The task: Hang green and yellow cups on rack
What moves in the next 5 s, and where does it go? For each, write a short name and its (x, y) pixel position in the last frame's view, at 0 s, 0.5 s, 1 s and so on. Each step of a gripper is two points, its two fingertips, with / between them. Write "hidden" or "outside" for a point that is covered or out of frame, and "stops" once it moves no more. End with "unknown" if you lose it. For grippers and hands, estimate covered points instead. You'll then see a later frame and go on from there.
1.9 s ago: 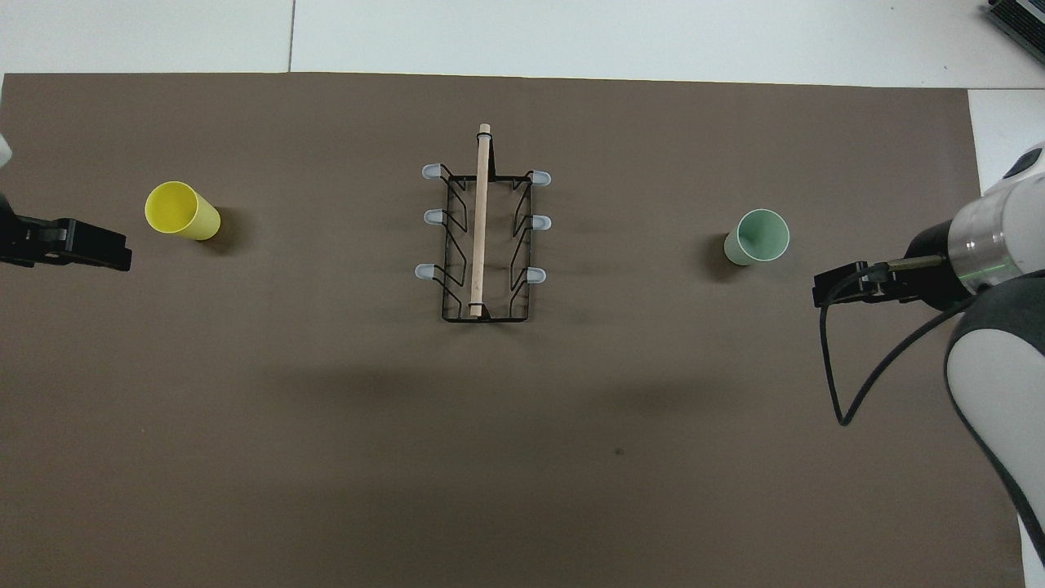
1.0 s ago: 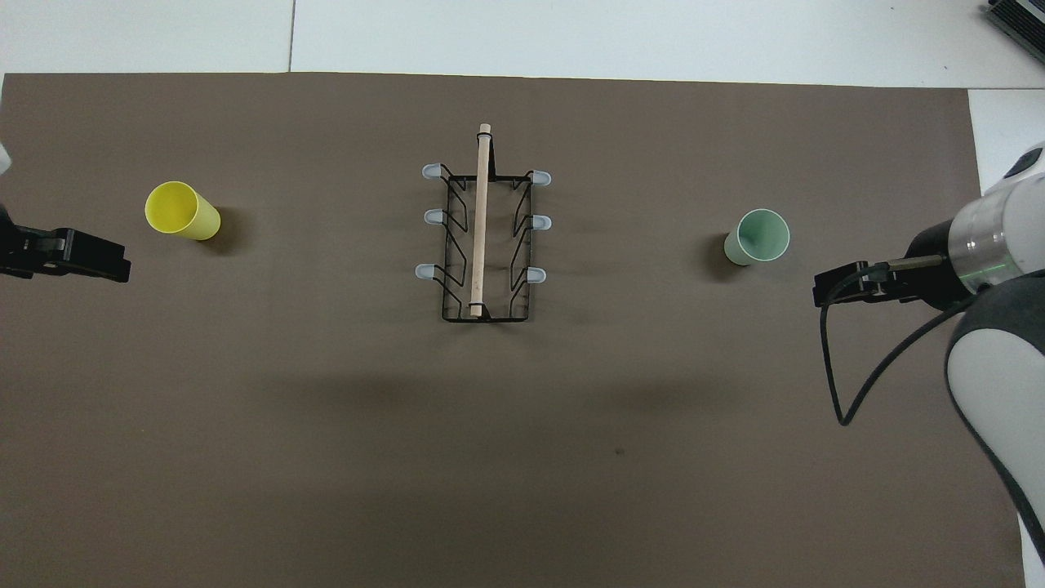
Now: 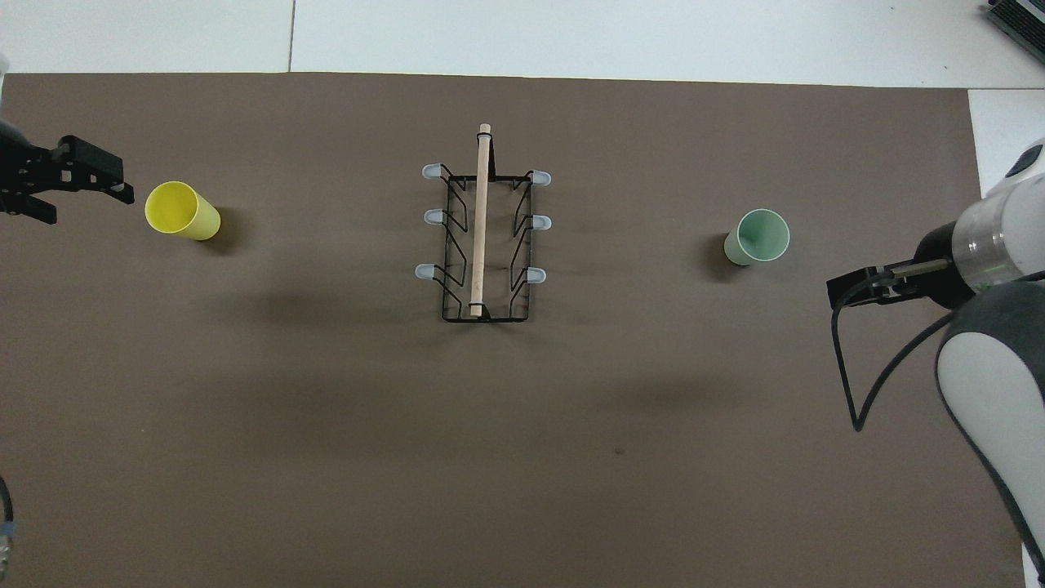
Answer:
yellow cup: (181, 211) (181, 211) (181, 211) (181, 211) (181, 211) (201, 197) (224, 182) (231, 164) (260, 183) (328, 215) hidden
pale green cup: (758, 237) (758, 237) (758, 237) (758, 237) (758, 237) (758, 237) (758, 237) (769, 232) (777, 233) (788, 232) (806, 225)
robot's left gripper: (126, 193)/(53, 213) (166, 173)/(110, 213) (164, 169)/(123, 213) (159, 158)/(143, 212) (161, 181)/(167, 237) (182, 187)/(202, 236) (208, 178)/(227, 215) (215, 149)/(227, 188) (239, 157)/(230, 201) (318, 181)/(290, 219) (381, 203)/(345, 233)
robot's right gripper: (918, 288)/(837, 299) (918, 271)/(850, 319) (862, 250)/(825, 313) (801, 219)/(787, 281) (758, 208)/(760, 267) (728, 207)/(739, 263) (732, 220)/(745, 272) (745, 215)/(765, 264) (750, 220)/(765, 256) (756, 217)/(771, 251) (780, 202)/(786, 241)

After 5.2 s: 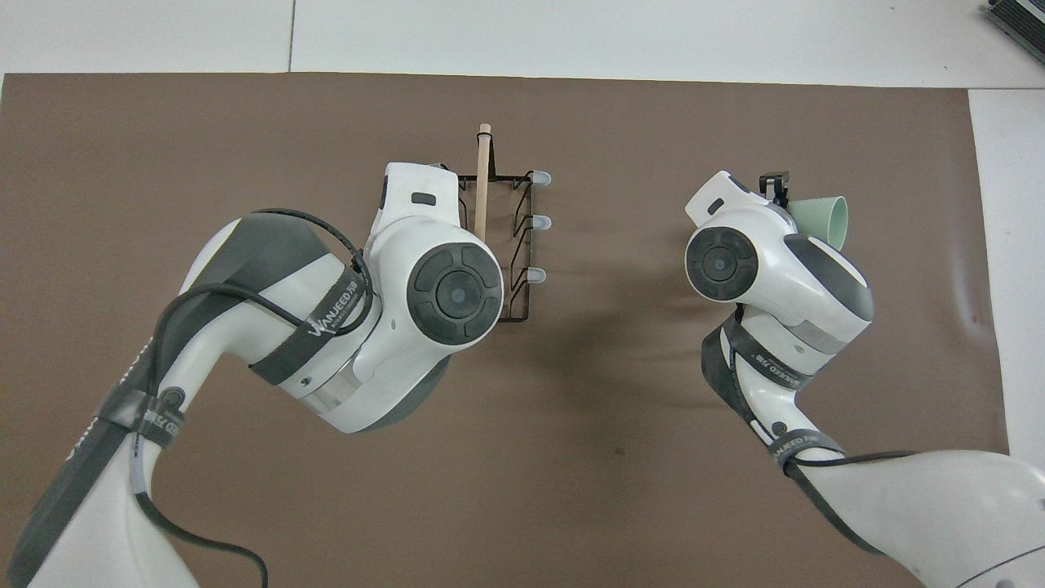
pale green cup: (815, 222) hidden (674, 214) (645, 207) (604, 212) (574, 231) (546, 250) (539, 260) (532, 270) (527, 276) (525, 279)
robot's left gripper: (402, 226)/(365, 255) (423, 237)/(368, 279) (367, 219)/(299, 246) (286, 215)/(212, 228) (195, 217)/(125, 223) (130, 240)/(53, 241) (105, 238)/(19, 236) (123, 256)/(37, 252) (120, 262)/(34, 258) (142, 267)/(56, 261) (146, 269)/(58, 262)
robot's right gripper: (784, 199)/(782, 240) (745, 200)/(728, 241) (692, 177)/(666, 217) (643, 165)/(609, 205) (580, 160)/(541, 197) (541, 194)/(501, 229) (544, 214)/(506, 245) (539, 223)/(503, 254) (530, 236)/(495, 267) (525, 243)/(493, 273) (521, 248)/(490, 277)

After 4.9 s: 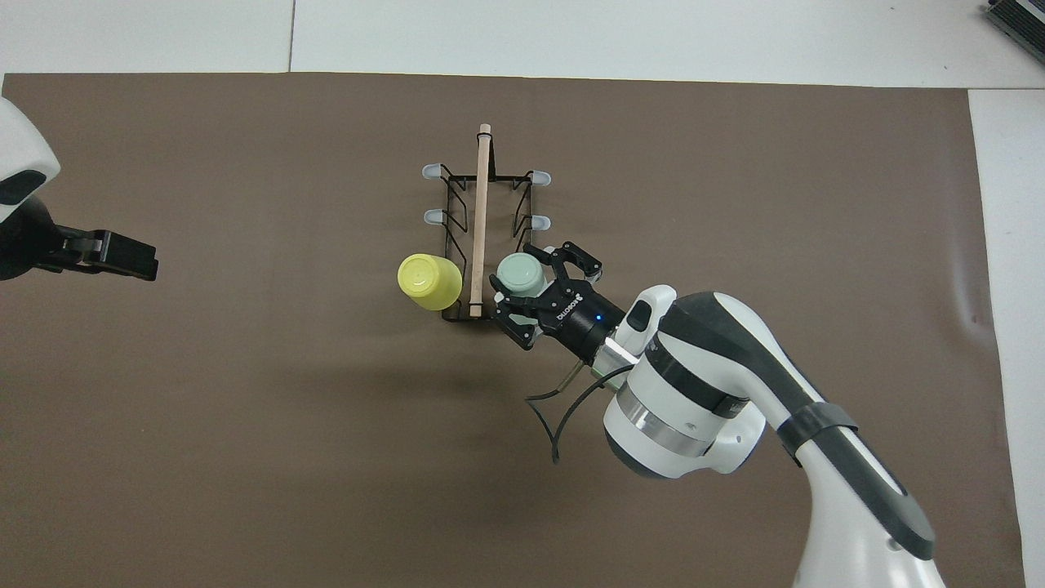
robot's right gripper: (521, 248)/(490, 277) (523, 248)/(493, 277) (541, 238)/(494, 279) (550, 220)/(497, 261) (583, 174)/(532, 226) (610, 143)/(563, 202) (628, 127)/(599, 198) (662, 151)/(639, 221) (733, 214)/(698, 273) (796, 273)/(740, 312) (833, 313)/(759, 329)

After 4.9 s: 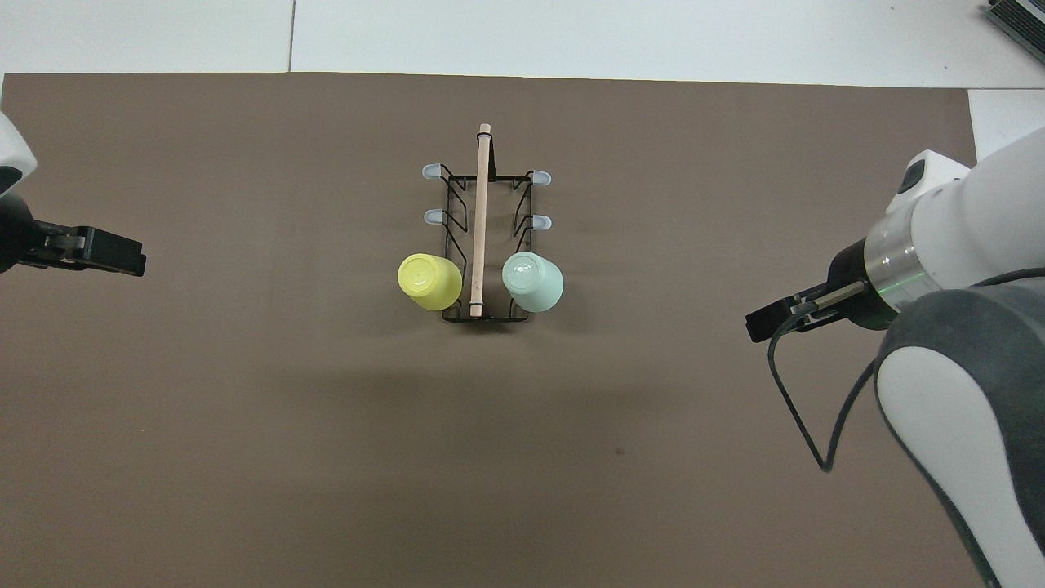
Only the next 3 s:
robot's right gripper: (826, 309)/(755, 331) (865, 311)/(791, 320) (893, 299)/(810, 301) (872, 286)/(787, 287) (864, 289)/(781, 291) stops

